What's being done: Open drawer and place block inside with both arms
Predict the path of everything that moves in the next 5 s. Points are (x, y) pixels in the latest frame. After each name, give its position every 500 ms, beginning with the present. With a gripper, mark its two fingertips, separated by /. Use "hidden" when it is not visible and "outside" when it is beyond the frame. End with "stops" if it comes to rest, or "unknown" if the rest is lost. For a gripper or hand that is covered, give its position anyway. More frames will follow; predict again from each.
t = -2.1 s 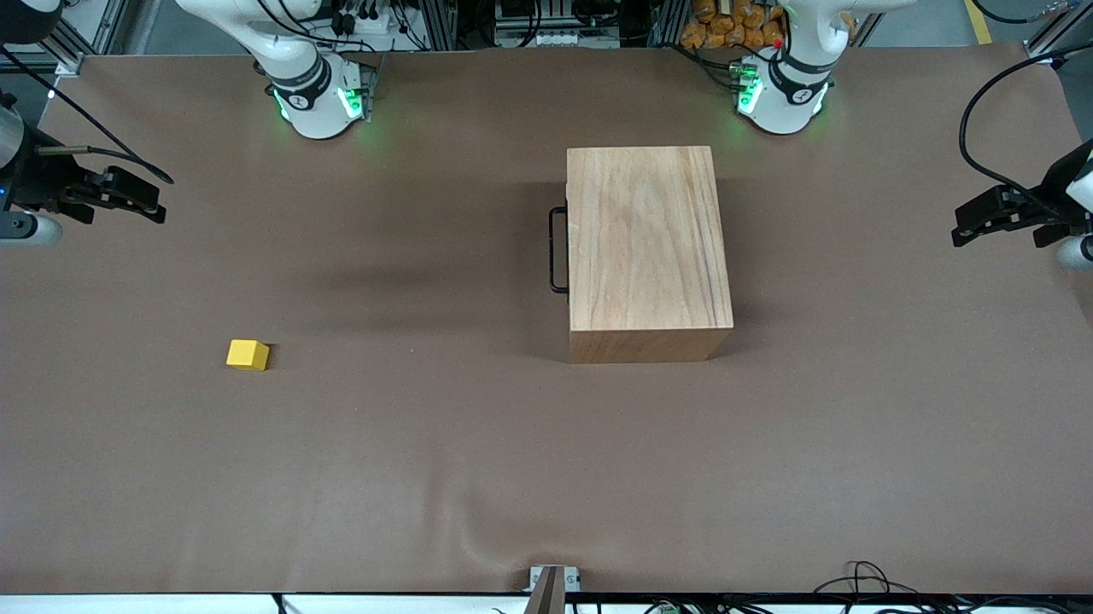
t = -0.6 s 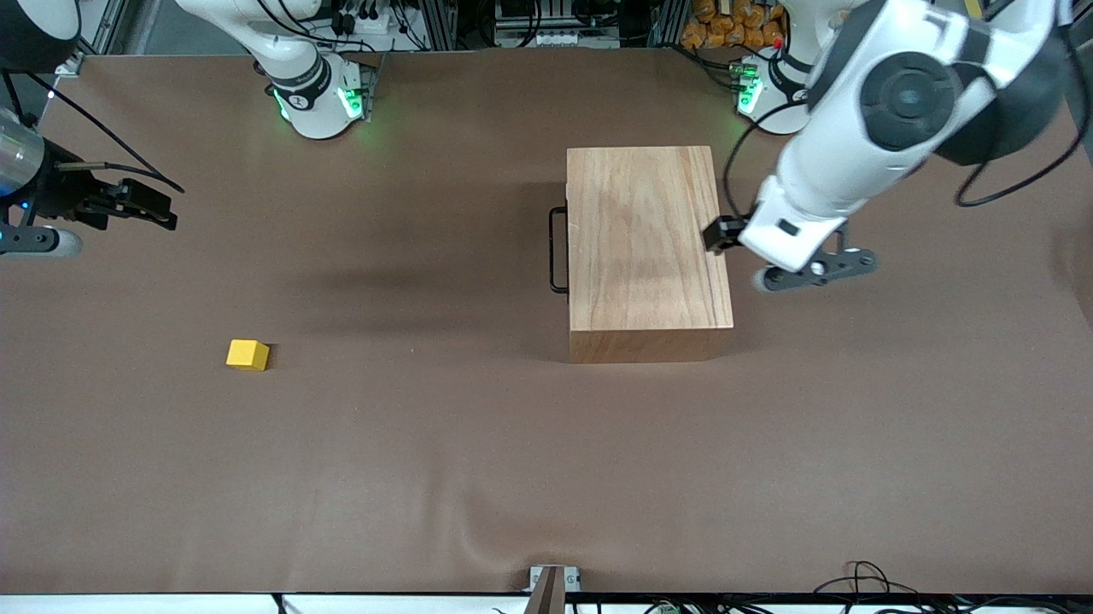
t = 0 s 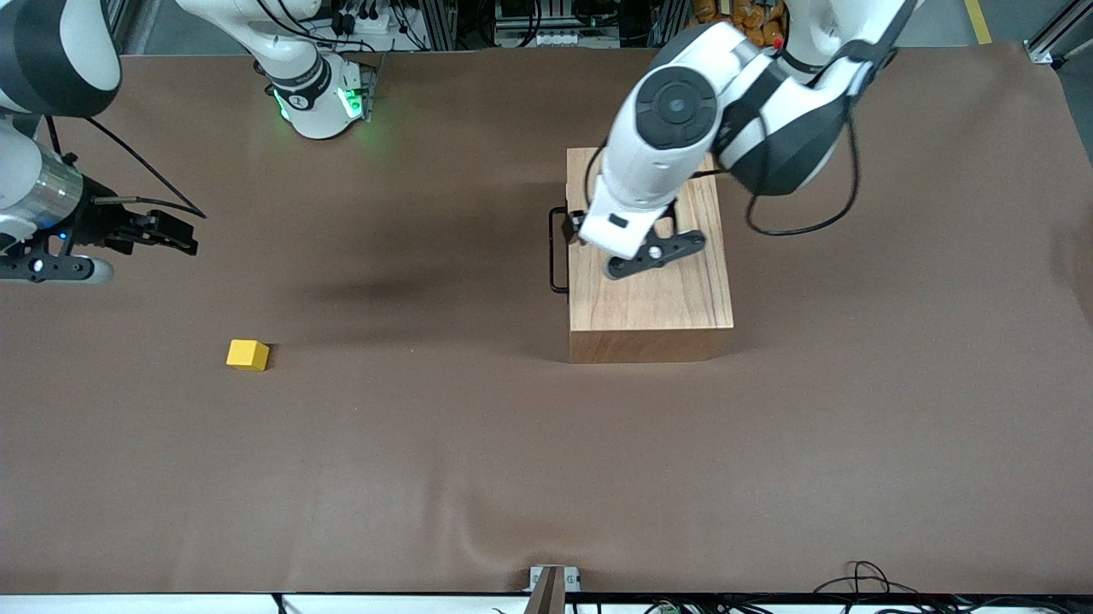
yellow block: (248, 355) (248, 355) (248, 355) (248, 355) (248, 355) (248, 355) (248, 355) (248, 355) (231, 352) (210, 348) (189, 345)
wooden drawer with black handle: (637, 251) (637, 251) (637, 251) (637, 251) (637, 251) (637, 251) (637, 251) (636, 251) (627, 251) (617, 251) (607, 251)
robot's left gripper: (583, 238)/(638, 220) (511, 247)/(564, 236) (502, 255)/(552, 246) (499, 250)/(548, 247) (505, 255)/(553, 252) (505, 255)/(553, 252) (503, 254)/(551, 252) (504, 252)/(550, 249) (497, 248)/(544, 246) (486, 241)/(532, 239) (473, 235)/(519, 235)
robot's right gripper: (133, 248)/(193, 249) (139, 254)/(197, 255) (139, 254)/(196, 256) (138, 256)/(195, 257) (149, 285)/(203, 284) (175, 323)/(226, 319) (205, 345)/(251, 343) (214, 348)/(255, 349) (235, 351)/(262, 353) (237, 354)/(260, 355) (189, 343)/(212, 337)

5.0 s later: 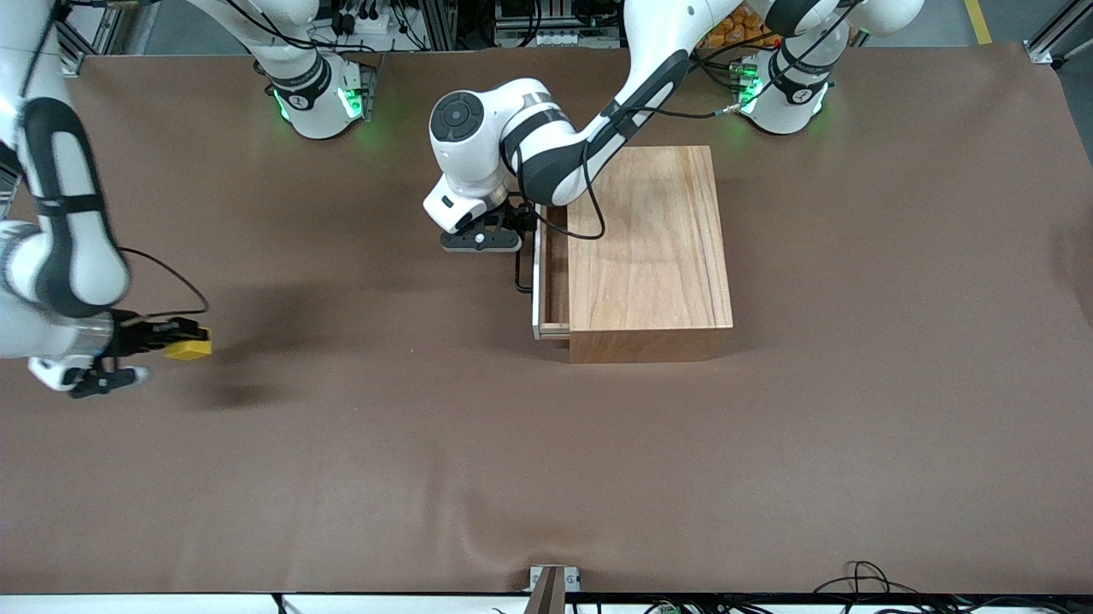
yellow block: (188, 345) (135, 327) (141, 316) (169, 314) (181, 309) (195, 305) (234, 300) (284, 295) (366, 282) (462, 264) (522, 252)
wooden drawer with black handle: (606, 251) (597, 251) (587, 251) (572, 251) (558, 251) stops
robot's left gripper: (472, 234)/(519, 234) (465, 233)/(511, 233) (451, 228)/(497, 230) (438, 227)/(485, 230) (423, 222)/(471, 228) (402, 211)/(449, 220) (399, 203)/(451, 211) (451, 207)/(511, 211) (584, 252)/(650, 250) (694, 285)/(761, 275) (827, 285)/(903, 285)
robot's right gripper: (184, 342)/(207, 335) (127, 327)/(150, 315) (137, 320)/(160, 305) (164, 315)/(189, 302) (174, 306)/(201, 296) (187, 302)/(214, 294) (217, 297)/(246, 292) (260, 291)/(291, 286) (350, 274)/(384, 269) (452, 257)/(483, 256) (510, 250)/(539, 249)

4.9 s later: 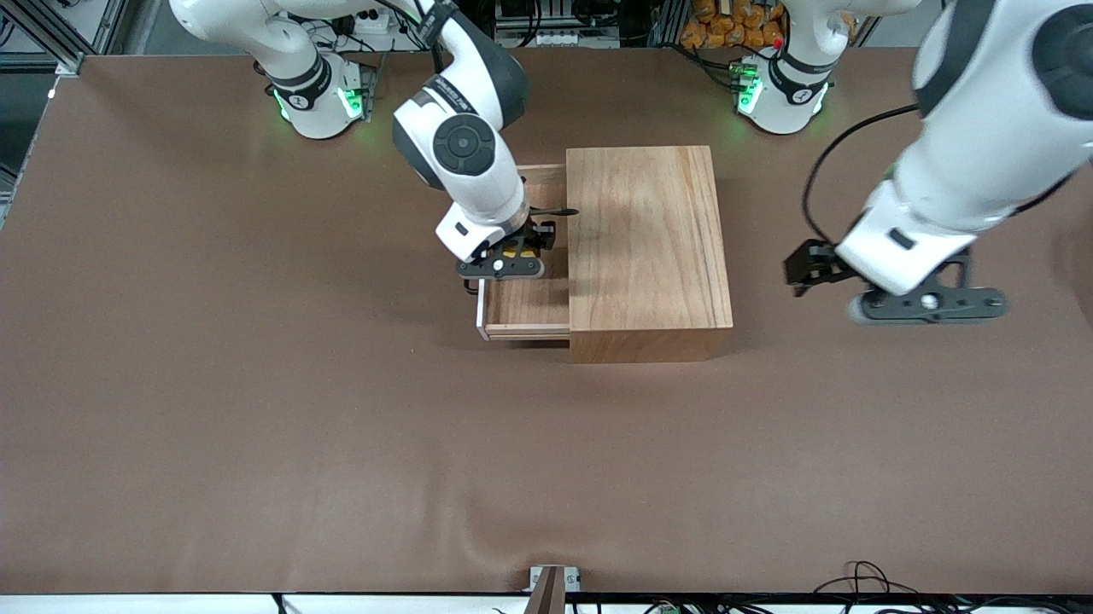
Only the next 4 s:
robot's left gripper: (799, 290)/(873, 289) (867, 256)/(947, 258) (878, 196)/(959, 197) (937, 209)/(1017, 212) (931, 209)/(1011, 213) stops
robot's right gripper: (507, 252)/(536, 251) (514, 252)/(542, 251) (504, 251)/(552, 250) (476, 254)/(528, 256) (357, 261)/(414, 256) (212, 251)/(271, 241) (121, 223)/(182, 217) (89, 192)/(156, 187) (95, 192)/(163, 186)

